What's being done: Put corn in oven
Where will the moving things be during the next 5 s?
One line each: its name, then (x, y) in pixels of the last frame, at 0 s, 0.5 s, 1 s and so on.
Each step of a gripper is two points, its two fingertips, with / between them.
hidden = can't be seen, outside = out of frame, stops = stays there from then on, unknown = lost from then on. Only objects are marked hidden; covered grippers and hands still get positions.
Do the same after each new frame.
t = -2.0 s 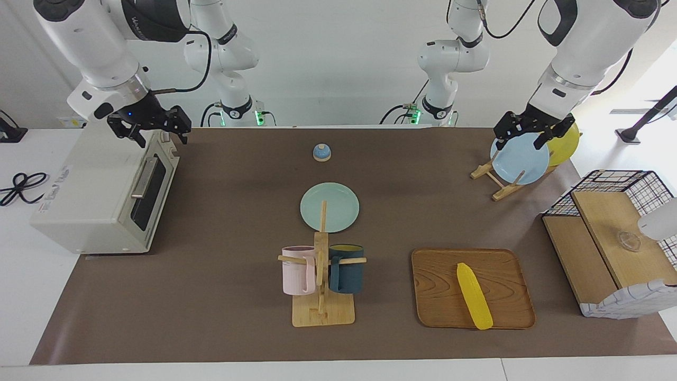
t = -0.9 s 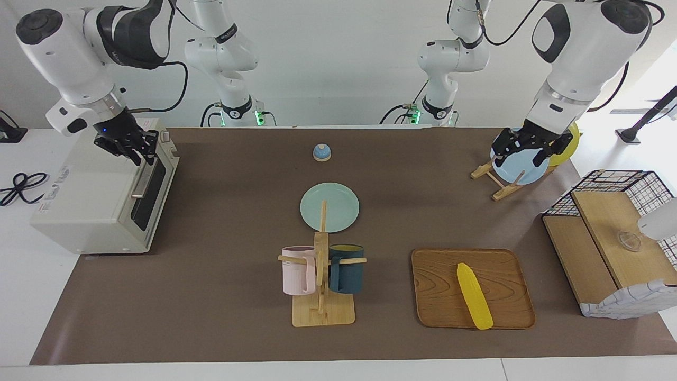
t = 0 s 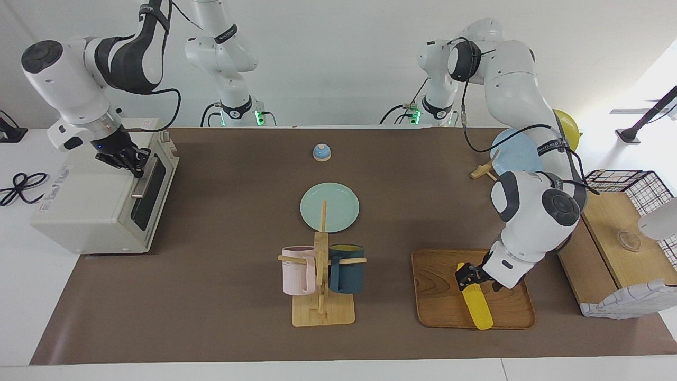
yellow corn cob: (474, 295) (474, 295) (474, 295) (469, 287) (399, 226) (344, 199) (332, 203) stops
oven door with glass window: (150, 194) (150, 194) (153, 195) (168, 197) (177, 202) (182, 206) stops
robot's left gripper: (465, 289)/(497, 289) (460, 300)/(493, 301) (465, 304)/(492, 305) (469, 298)/(488, 298) (405, 221)/(423, 219) (332, 198)/(347, 198) (322, 209)/(338, 209) (355, 207)/(384, 204) (450, 188)/(483, 184) (489, 143)/(522, 139) (493, 140)/(527, 136)
robot's right gripper: (139, 175)/(139, 175) (141, 177)/(141, 177) (147, 178)/(147, 178) (185, 191)/(185, 191) (204, 208)/(204, 208) (208, 212)/(208, 212) (214, 222)/(214, 222) (231, 225)/(232, 224) (277, 209)/(284, 208) (361, 220)/(367, 220) (358, 217)/(371, 217)

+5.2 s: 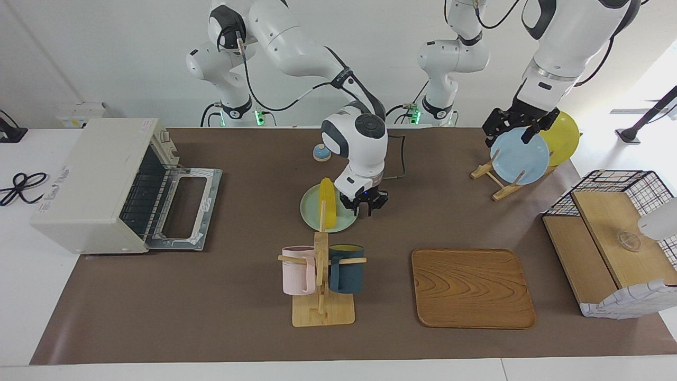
yellow corn cob: (327, 203) (327, 203) (303, 207) (241, 206) (175, 203) (157, 200) (143, 200) (148, 197) stops
light green plate: (329, 206) (329, 206) (311, 208) (249, 207) (180, 205) (166, 201) (150, 199) stops
robot's right gripper: (355, 215)/(368, 215) (351, 214)/(359, 215) (343, 209)/(344, 209) (292, 211)/(293, 212) (209, 199)/(210, 199) (196, 197)/(197, 197) (181, 195)/(182, 195) (180, 195)/(184, 195) (185, 196)/(197, 196) (220, 204)/(220, 204) (220, 211)/(220, 211)

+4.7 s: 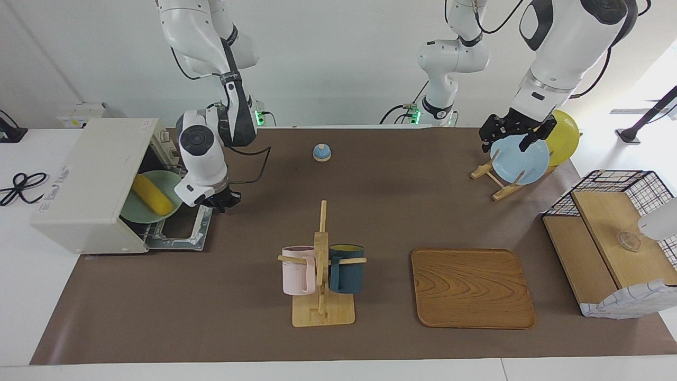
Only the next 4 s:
yellow corn cob: (151, 195) (151, 195) (145, 192) (132, 194) hidden hidden hidden hidden hidden
light green plate: (152, 197) (152, 197) (145, 195) (132, 195) hidden hidden hidden hidden hidden
oven door with glass window: (185, 208) (185, 208) (180, 204) (159, 195) (151, 194) stops
robot's right gripper: (221, 211)/(222, 211) (215, 211)/(216, 211) (209, 204)/(209, 204) (154, 179)/(154, 179) (130, 171)/(134, 171) (137, 143)/(159, 143) (134, 142)/(173, 139) (140, 142)/(180, 139) (142, 142)/(182, 139)

